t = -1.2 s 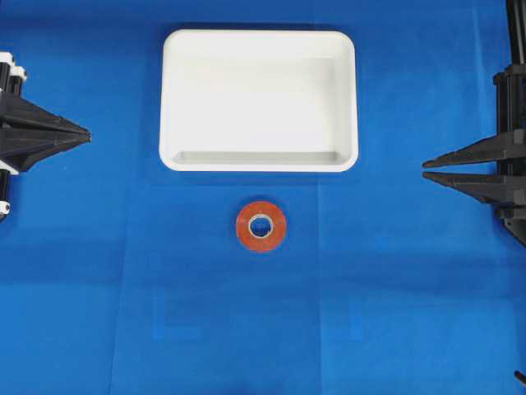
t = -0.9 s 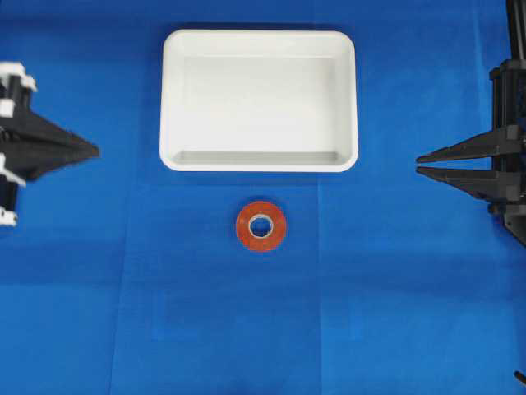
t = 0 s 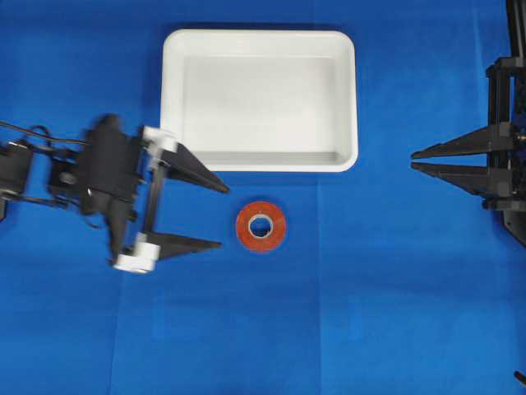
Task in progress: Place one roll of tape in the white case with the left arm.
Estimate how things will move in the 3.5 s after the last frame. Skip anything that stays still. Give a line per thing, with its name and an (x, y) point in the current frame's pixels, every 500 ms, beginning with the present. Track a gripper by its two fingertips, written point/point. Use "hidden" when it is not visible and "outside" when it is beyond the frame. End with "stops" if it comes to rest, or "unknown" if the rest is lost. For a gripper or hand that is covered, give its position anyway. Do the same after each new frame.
orange tape roll: (261, 226) (261, 226) (261, 226) (260, 226) (258, 189) (256, 130) (256, 127) (256, 124)
robot's left gripper: (229, 188)/(218, 252) (256, 218)/(251, 274) (256, 223)/(252, 276) (251, 232)/(250, 250) (254, 212)/(252, 232) (258, 126)/(260, 143) (261, 126)/(263, 147) (245, 98)/(250, 142)
robot's right gripper: (420, 140)/(420, 140) (415, 140)/(415, 140) (414, 141)/(414, 141) (412, 142)/(412, 142) (410, 144)/(410, 144) (409, 144)/(409, 144) stops

